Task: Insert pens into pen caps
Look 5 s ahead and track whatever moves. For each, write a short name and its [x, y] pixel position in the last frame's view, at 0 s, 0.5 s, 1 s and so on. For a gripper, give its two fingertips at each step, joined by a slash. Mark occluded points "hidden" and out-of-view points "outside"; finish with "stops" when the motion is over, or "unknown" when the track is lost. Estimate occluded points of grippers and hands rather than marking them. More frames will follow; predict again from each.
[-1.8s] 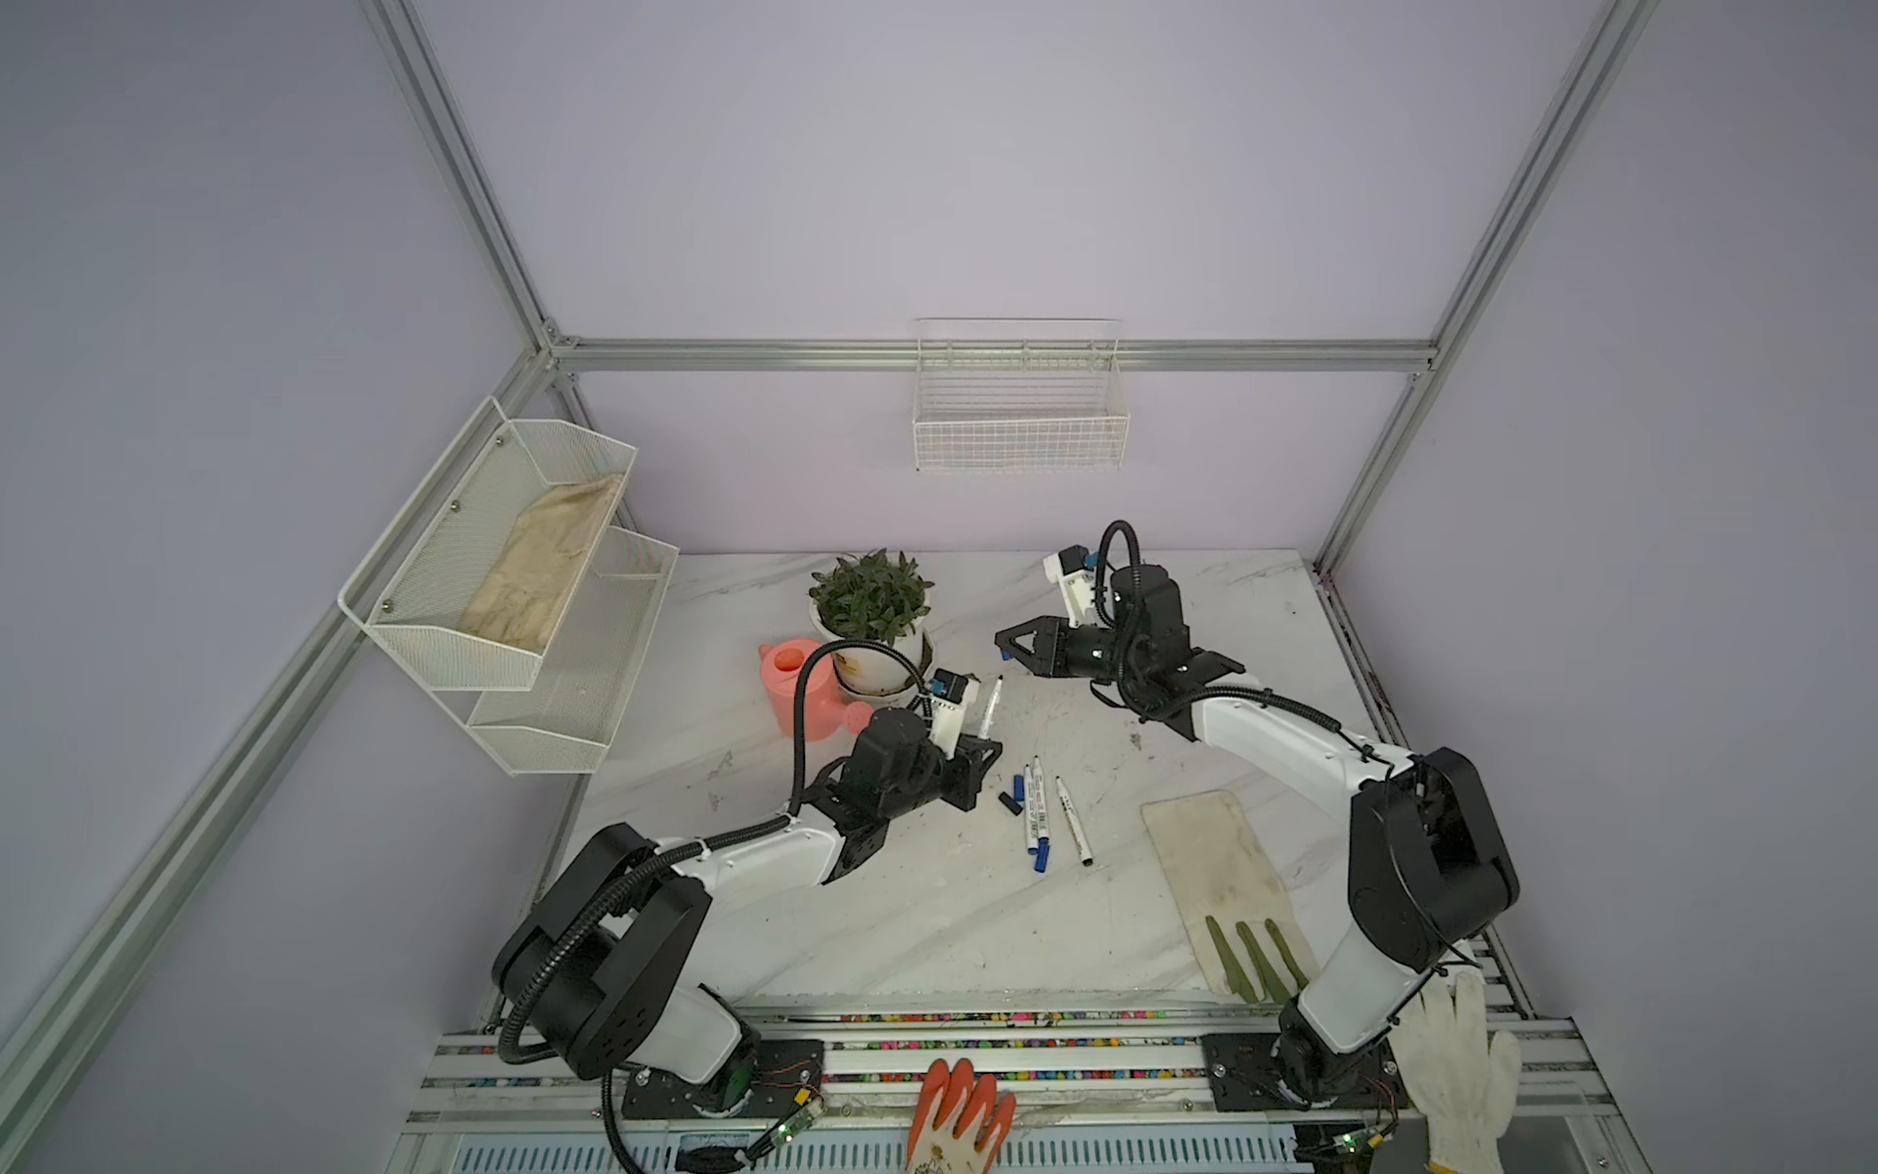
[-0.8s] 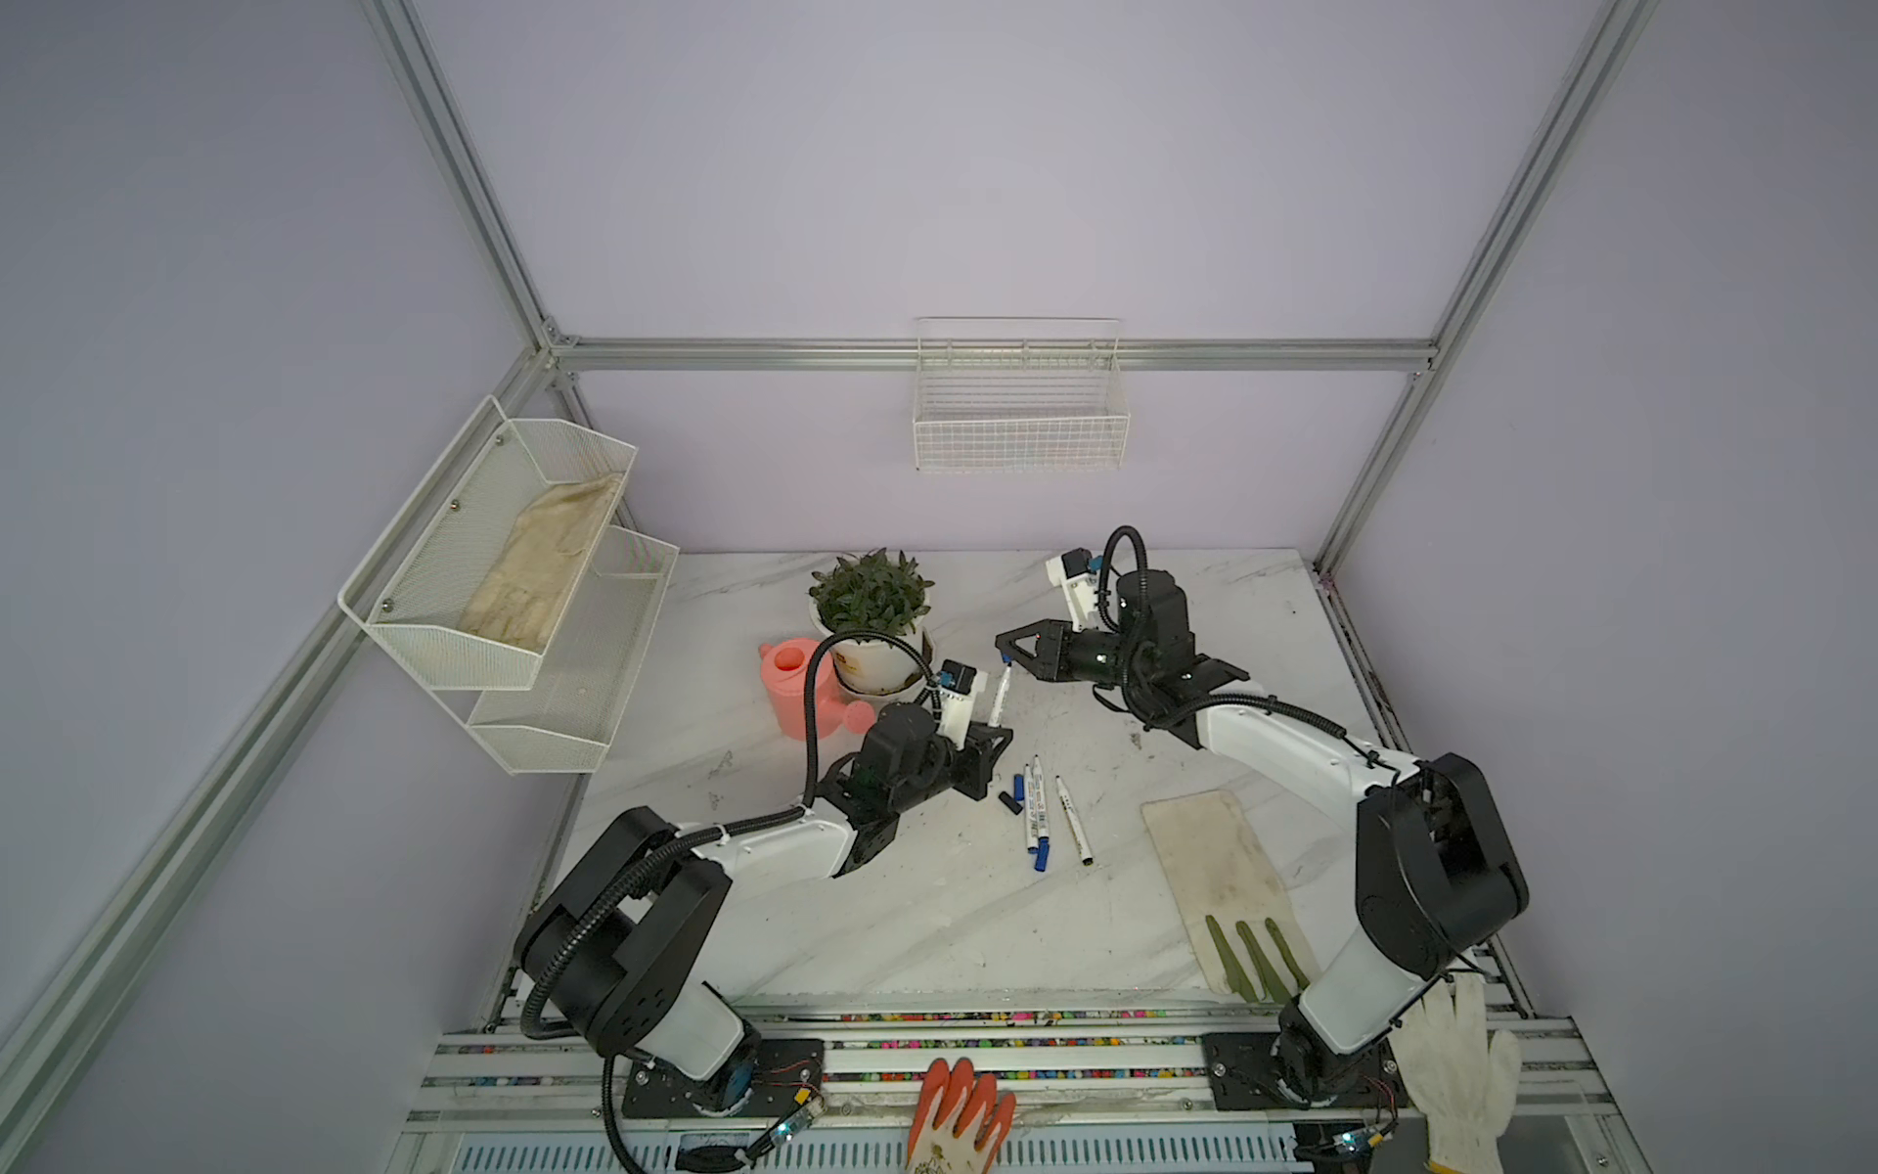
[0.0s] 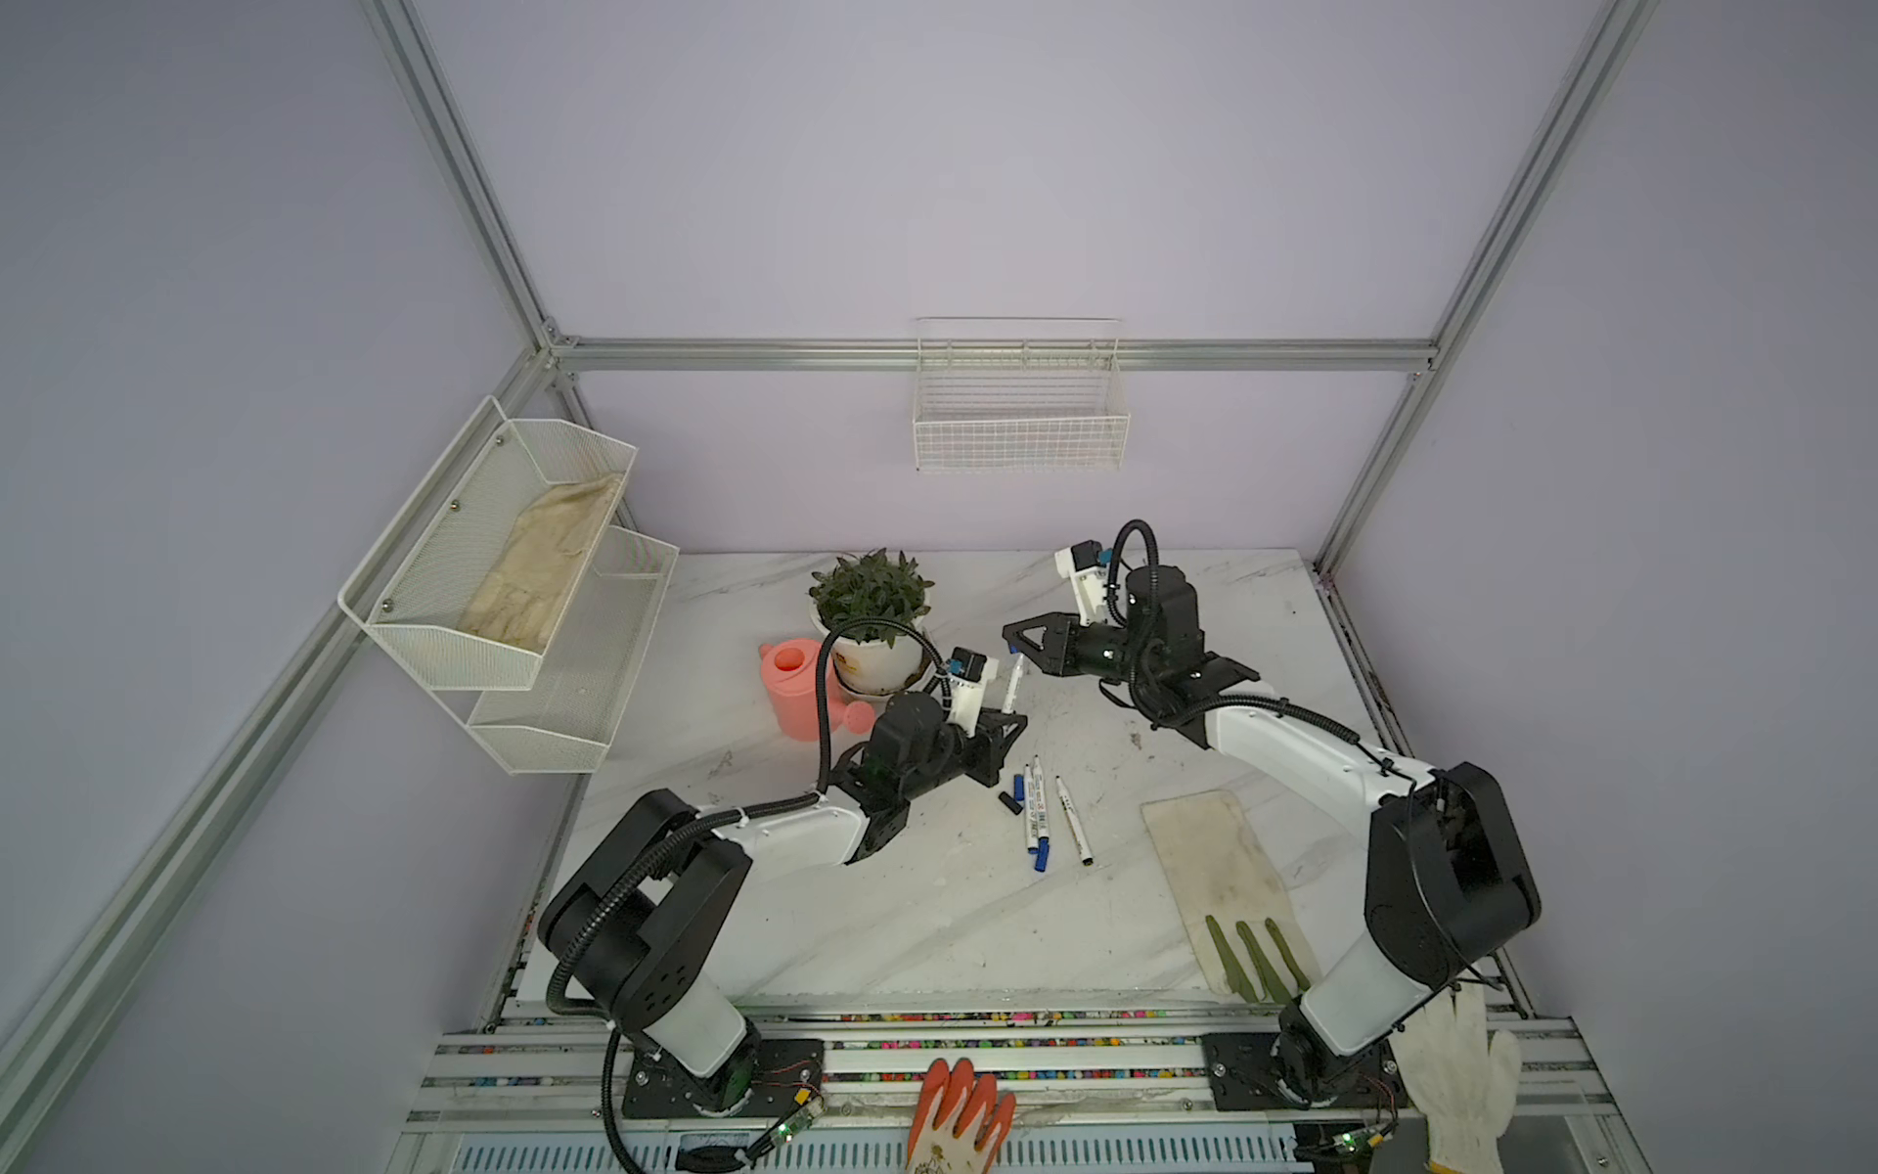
white marker pen: [1009, 696] [1009, 696] [1016, 682] [1023, 669] [1033, 649] [1025, 641] [1014, 644] [1012, 667] [1018, 685] [1018, 692] [1006, 698]
blue pen cap: [1015, 646] [1021, 640] [1026, 630] [1032, 621] [1045, 602] [1037, 596] [1023, 602] [1018, 627] [1027, 643] stops
robot's left gripper: [1019, 719]/[1025, 721] [1019, 719]/[1024, 721] [1020, 718]/[1025, 720] [1037, 694]/[1042, 696] [1047, 660]/[1052, 663] [1045, 631]/[1050, 635] [1024, 632]/[1030, 637] [1029, 682]/[1035, 686] [1032, 686]/[1038, 690] [1031, 693]/[1037, 697] [1018, 697]/[1024, 701]
robot's right gripper: [1008, 628]/[1013, 628] [1016, 623]/[1022, 624] [1014, 628]/[1019, 629] [1025, 616]/[1030, 616] [1041, 595]/[1047, 593] [1037, 586]/[1043, 582] [1015, 629]/[1032, 620] [1022, 584]/[1045, 571] [985, 618]/[1001, 611] [998, 628]/[1004, 625] [994, 639]/[1001, 637]

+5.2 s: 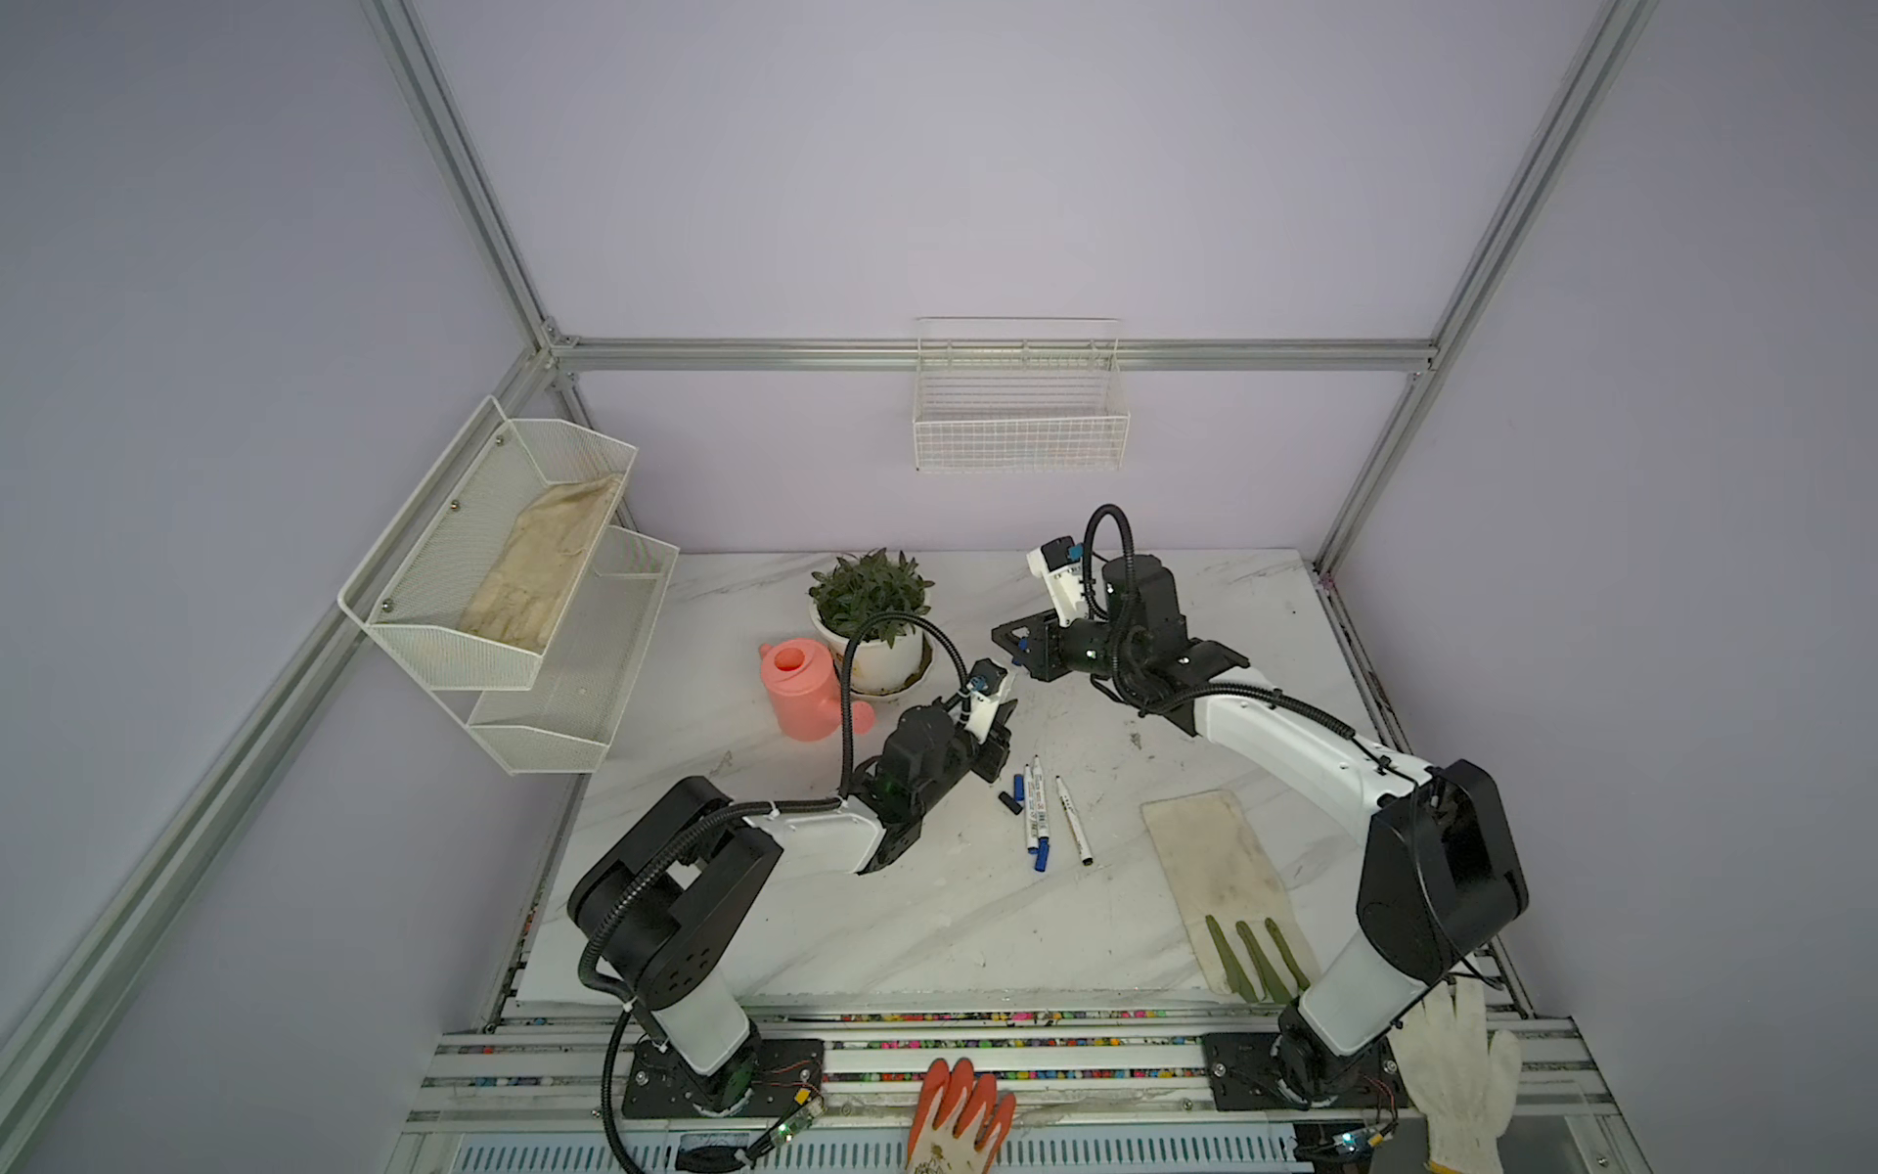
white marker pen: [1001, 699] [1012, 669] [1027, 669] [1024, 669] [1019, 670] [1013, 695] [1005, 691] [990, 684] [1011, 698] [1019, 714] [1021, 718]
blue pen cap: [1018, 655] [1018, 625] [1048, 628] hidden hidden hidden hidden hidden hidden hidden hidden
robot's left gripper: [1007, 694]/[1013, 698] [1026, 685]/[1030, 688] [1030, 677]/[1034, 681] [1028, 671]/[1034, 675] [1024, 661]/[1030, 664] [1019, 688]/[1024, 690] [1010, 683]/[1015, 684] [996, 678]/[1001, 679] [1020, 692]/[1026, 694] [1022, 713]/[1028, 716] [1031, 722]/[1036, 724]
robot's right gripper: [992, 641]/[999, 639] [989, 626]/[995, 624] [1018, 627]/[1024, 625] [1006, 646]/[1013, 643] [1002, 635]/[1009, 633] [1003, 663]/[1011, 661] [990, 661]/[998, 658] [973, 655]/[982, 652] [1001, 662]/[1009, 660] [997, 678]/[1004, 676] [1001, 680]/[1009, 678]

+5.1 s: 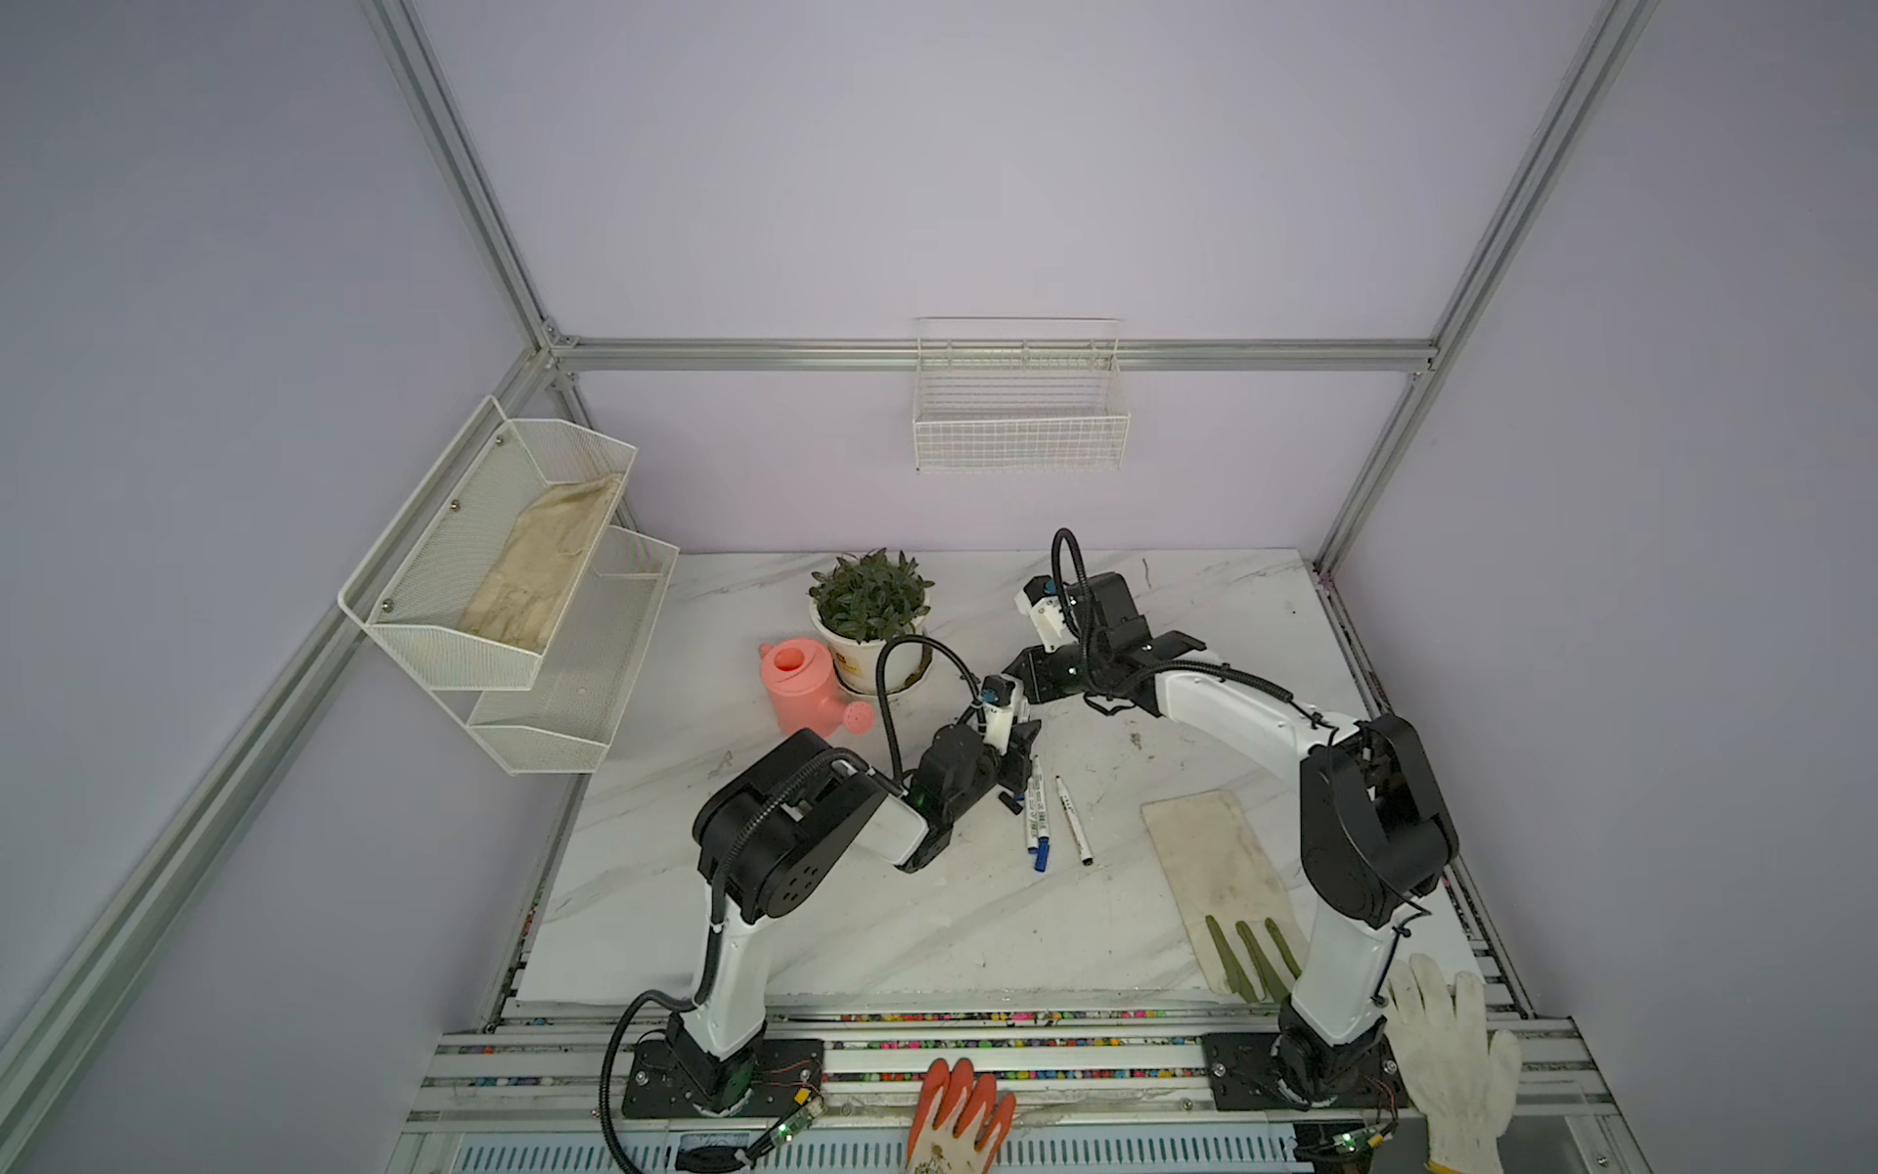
white marker pen: [1021, 719] [1018, 711] [1018, 705] [994, 715] [974, 718] stops
blue pen cap: hidden [1018, 672] [1018, 669] [994, 680] hidden hidden [974, 684] stops
robot's left gripper: [1032, 720]/[1038, 723] [1037, 708]/[1042, 711] [1032, 709]/[1037, 711] [999, 728]/[1005, 730] [966, 728]/[972, 729] [962, 728]/[971, 729] [952, 714]/[966, 716] [945, 677]/[974, 682] [941, 724]/[970, 725] stops
robot's right gripper: [1002, 678]/[1010, 676] [997, 667]/[1021, 663] [1015, 634]/[1043, 631] [1038, 624]/[1065, 623] [1038, 636]/[1063, 636] [1040, 642]/[1063, 642] [1042, 646]/[1066, 645] [1046, 675]/[1072, 674] [1033, 788]/[1056, 781] stops

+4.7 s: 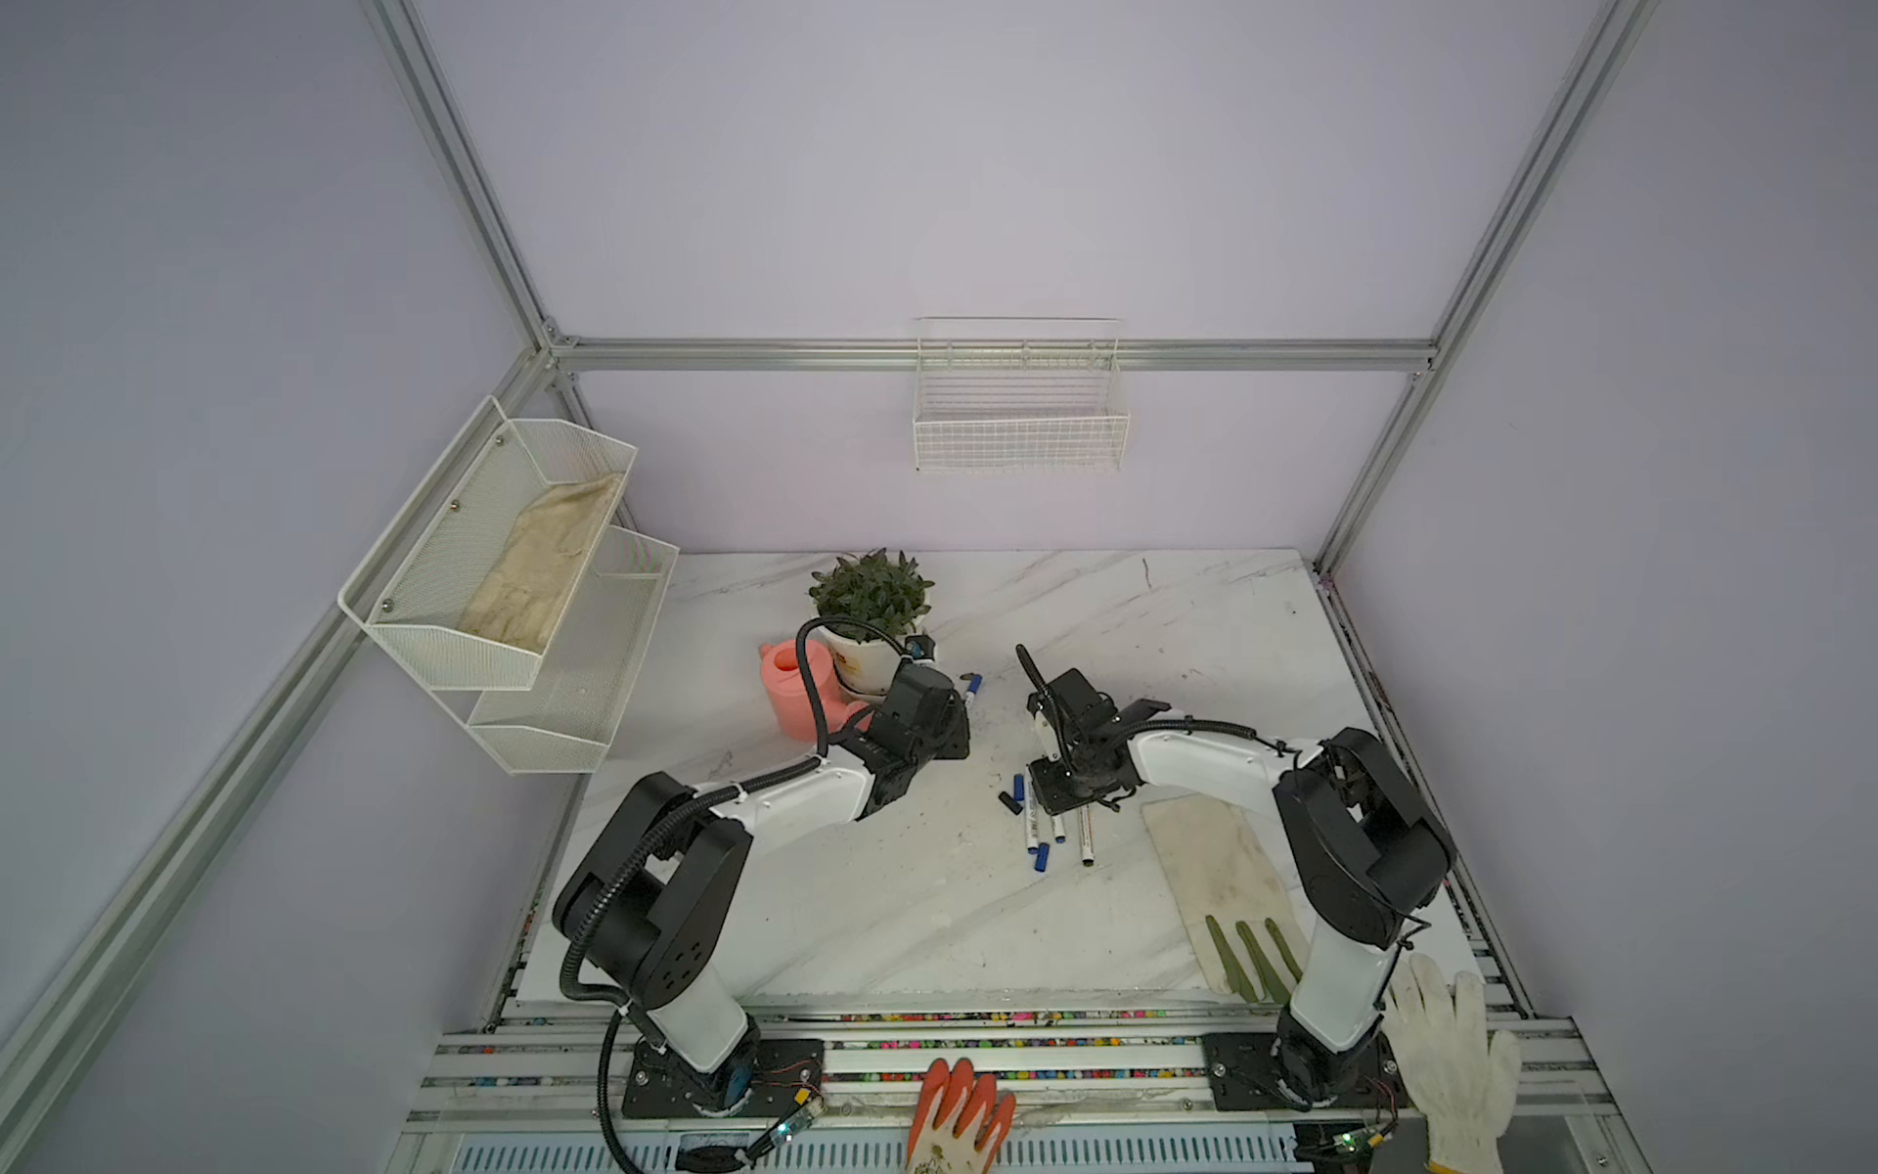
white marker pen: [1053, 801] [1053, 772] [1053, 724] [1048, 661] [1038, 663] [1022, 658] [979, 648] [942, 650] [936, 655] [938, 655] [965, 657]
blue pen cap: [1018, 787] [1018, 787] [1018, 787] [1018, 787] [1018, 787] [1018, 787] [1018, 787] [1017, 785] [1015, 784] hidden [1056, 687]
white marker pen: [1030, 810] [1030, 810] [1030, 810] [1030, 810] [1030, 810] [1030, 810] [1030, 810] [1033, 810] [1040, 810] [1063, 810] [1070, 810]
blue pen cap: [1042, 857] [1042, 857] [1042, 857] [1042, 857] [1042, 857] [1042, 857] [1042, 857] [1046, 858] [1053, 860] [1075, 865] [1087, 868]
robot's left gripper: [936, 715]/[966, 715] [936, 714]/[966, 714] [974, 701]/[1010, 708] [1020, 696]/[1054, 714] [1034, 694]/[1060, 707] [1051, 684]/[1055, 685] [982, 656]/[988, 656] [947, 663]/[953, 663] [945, 669]/[950, 668] [945, 668]/[951, 667] [972, 673]/[977, 673]
robot's right gripper: [1039, 796]/[1059, 790] [1043, 780]/[1053, 776] [1049, 693]/[1058, 692] [1035, 651]/[1041, 652] [1030, 652]/[1036, 652] [1031, 652]/[1037, 652] [1019, 710]/[1034, 708] [1011, 789]/[1026, 784] [1011, 787]/[1026, 781] [1008, 786]/[1021, 780] [1024, 727]/[1031, 725]

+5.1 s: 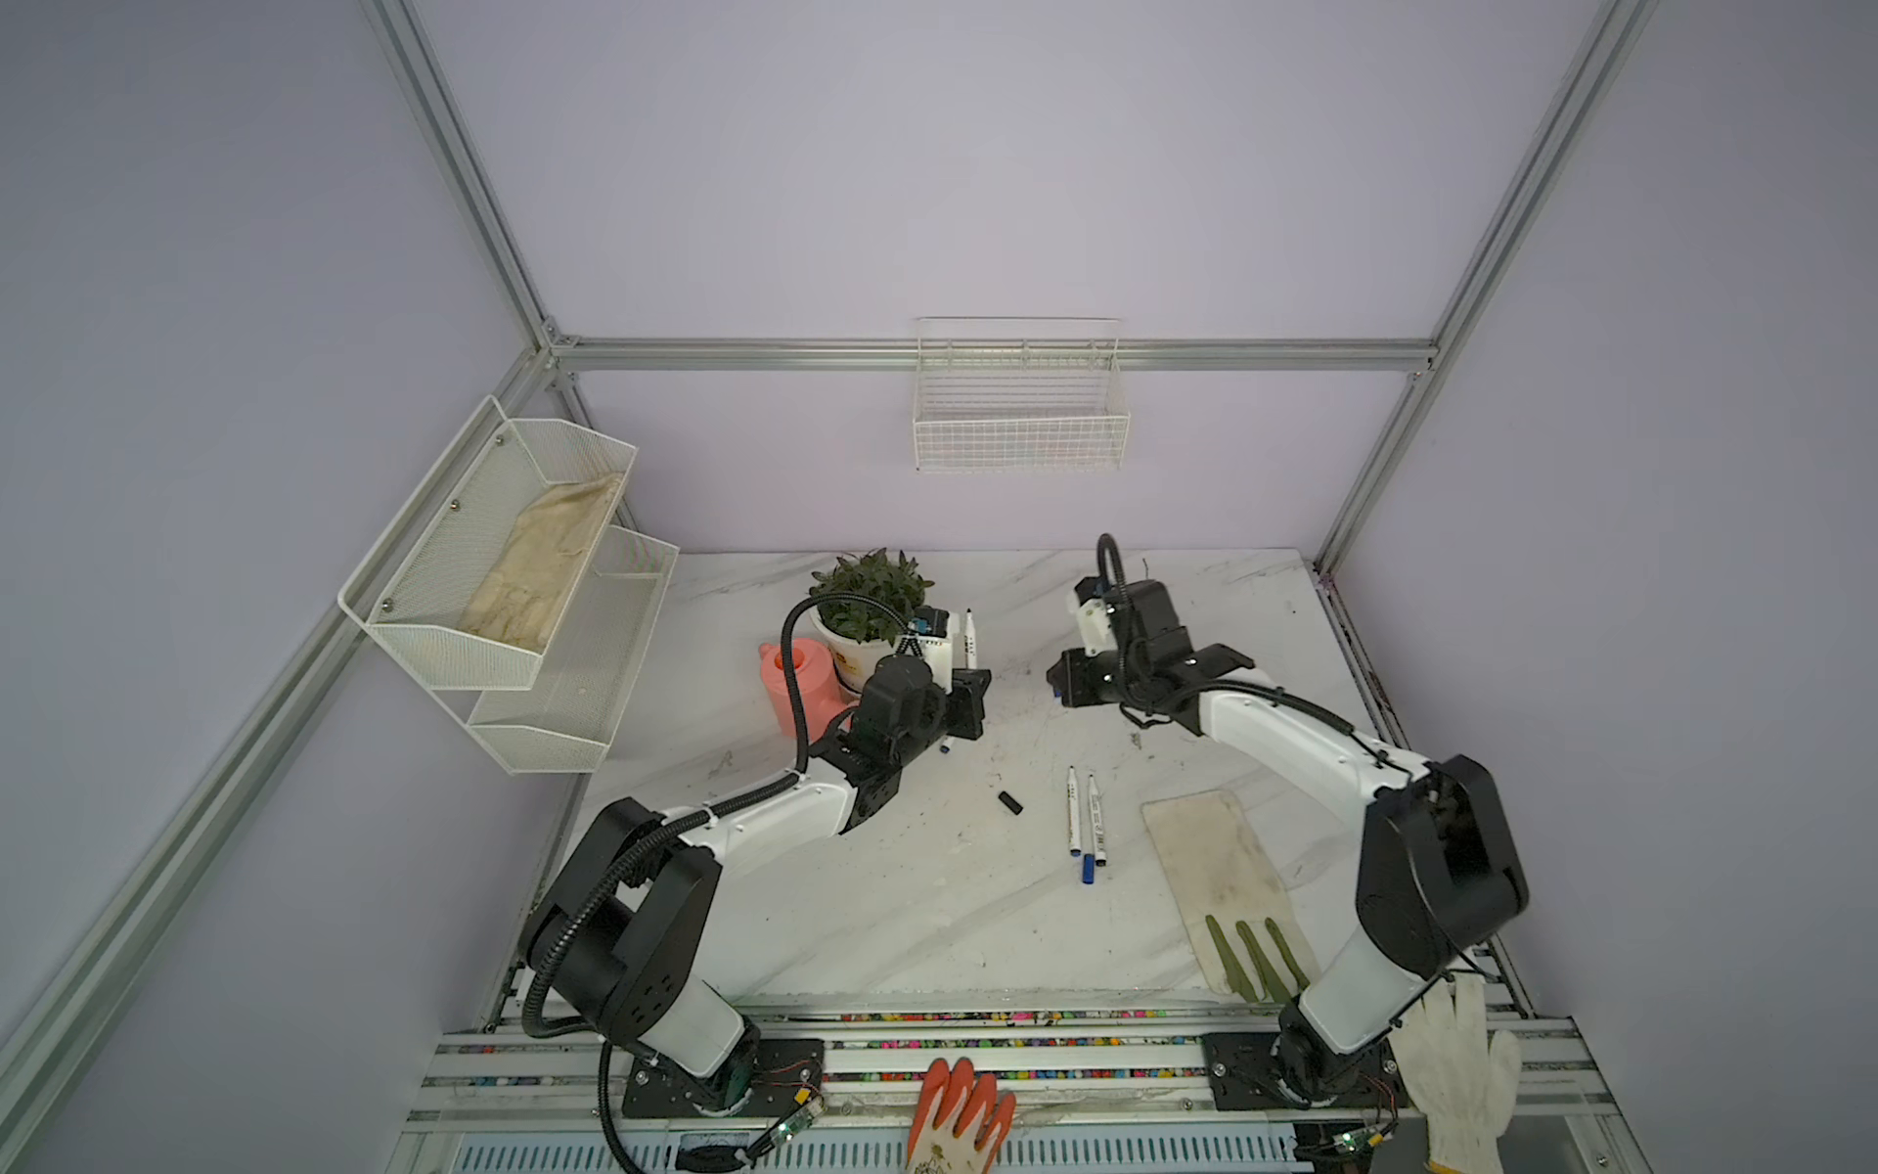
white marker pen: [971, 657] [1015, 684] [1022, 686] [1024, 687] [1025, 687] [1028, 687] [1030, 688] [1026, 688] [1020, 689] [1016, 699] [1012, 712]
blue pen cap: [1056, 687] [1042, 637] [1037, 632] [1035, 632] [1033, 635] [1036, 639] [1038, 645] [1033, 650] [1029, 653] [1025, 659] [1049, 665]
robot's left gripper: [983, 676]/[989, 677] [1025, 704]/[1030, 706] [1031, 708]/[1036, 711] [1034, 711]/[1039, 713] [1035, 709]/[1040, 711] [1038, 703]/[1043, 706] [1040, 704]/[1045, 707] [1033, 691]/[1038, 694] [1033, 700]/[1038, 703] [1032, 709]/[1038, 712] [1062, 739]/[1067, 743]
robot's right gripper: [1047, 677]/[1054, 676] [1039, 622]/[1044, 621] [1036, 617]/[1041, 617] [1032, 618]/[1037, 618] [1028, 622]/[1032, 622] [1030, 630]/[1035, 629] [1035, 638]/[1039, 636] [1028, 640]/[1033, 638] [1024, 643]/[1030, 641] [1018, 646]/[1026, 644] [1004, 636]/[1016, 632]

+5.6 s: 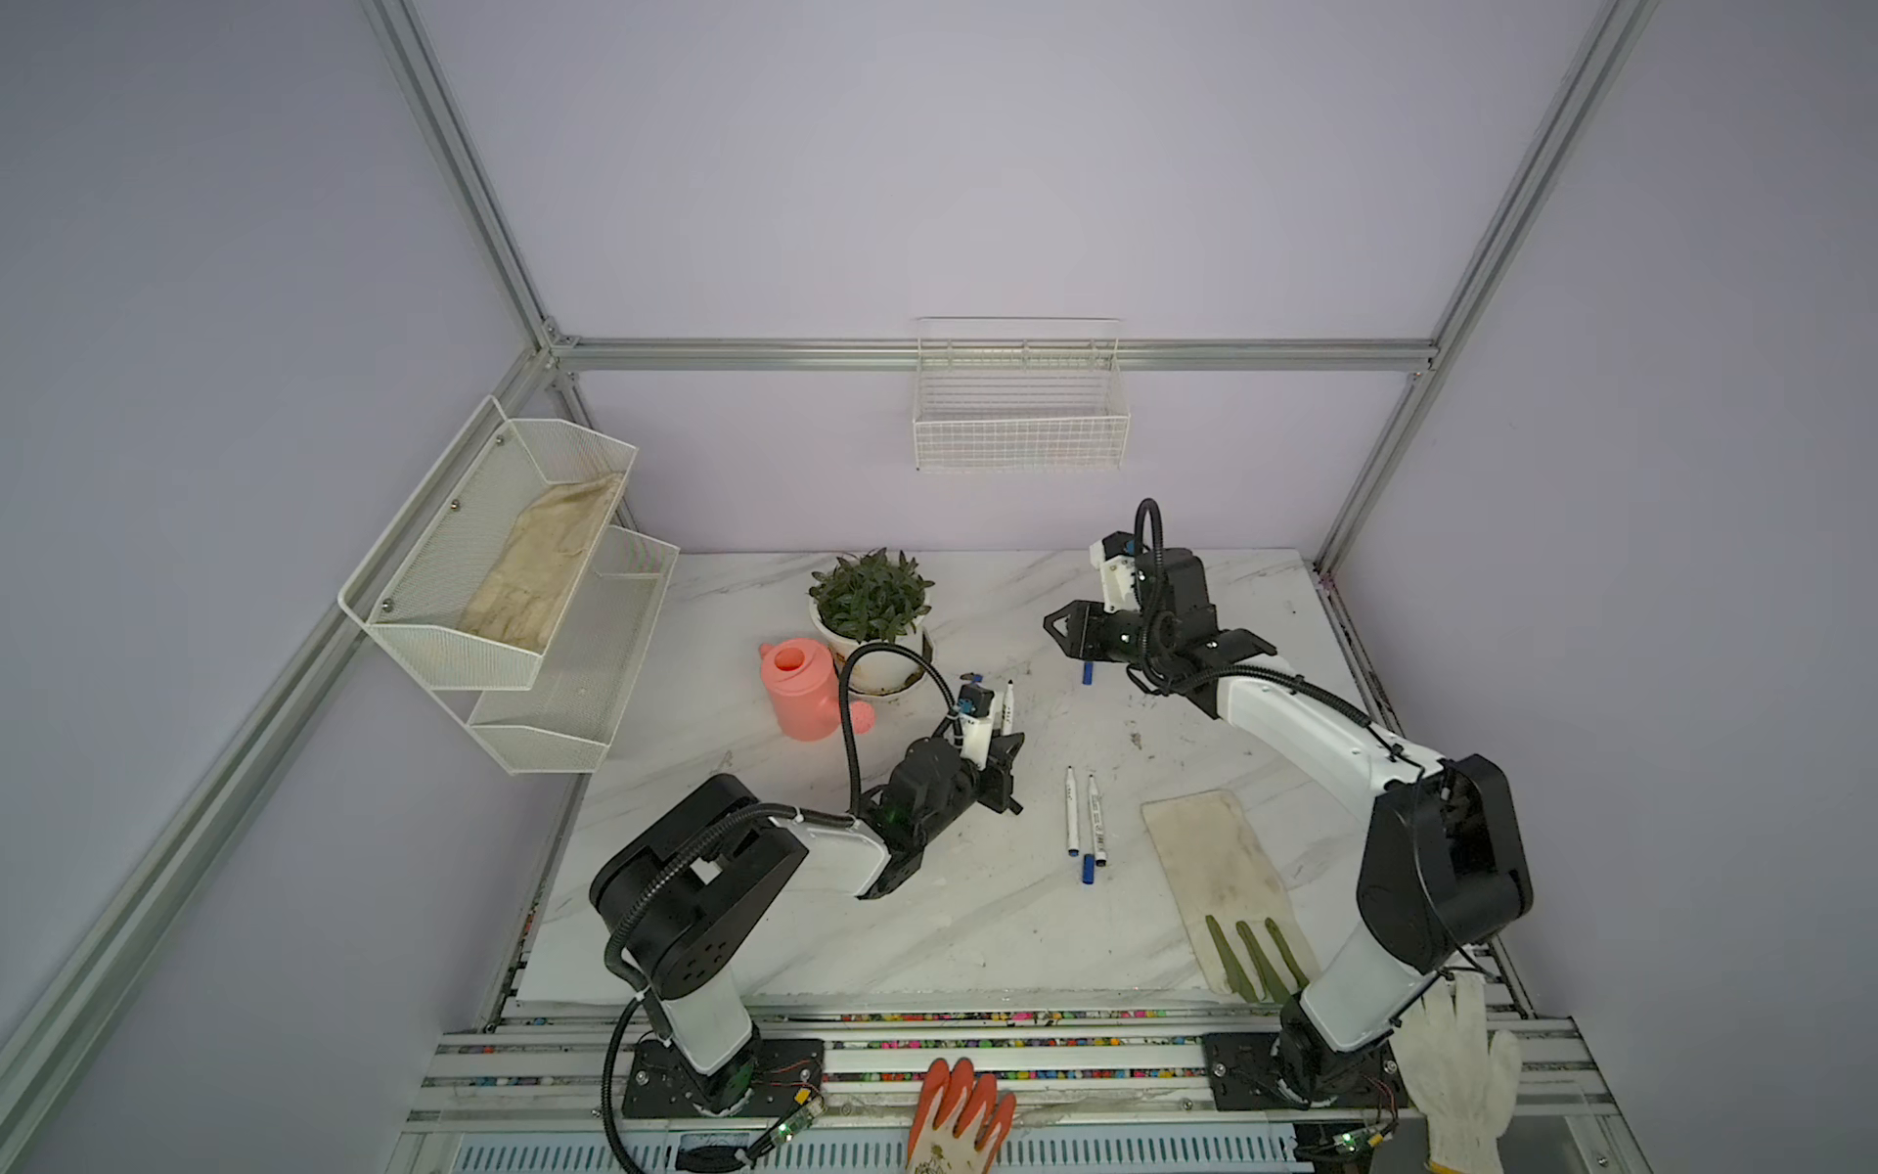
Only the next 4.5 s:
white marker pen: [1006, 728] [998, 725] [990, 722] [986, 720] [1001, 724] [1015, 728] [1025, 726] [1030, 722] [1033, 701] [1036, 679]
blue pen cap: [1086, 672] hidden hidden hidden hidden [1051, 649] [1036, 659] [1028, 665] [1030, 654] [1035, 638]
robot's left gripper: [1017, 736]/[1022, 738] [1001, 722]/[1006, 724] [992, 722]/[997, 724] [996, 724]/[1001, 726] [1010, 735]/[1014, 738] [1030, 743]/[1035, 746] [1043, 737]/[1048, 741] [1043, 735]/[1048, 738] [1046, 721]/[1051, 724] [1052, 690]/[1055, 693]
robot's right gripper: [1048, 619]/[1070, 622] [1079, 631]/[1108, 638] [1077, 653]/[1106, 656] [1090, 660]/[1103, 662] [1092, 658]/[1100, 660] [1041, 631]/[1047, 630] [1018, 643]/[1024, 642] [1020, 649]/[1026, 647] [1019, 647]/[1025, 644] [1028, 627]/[1034, 624]

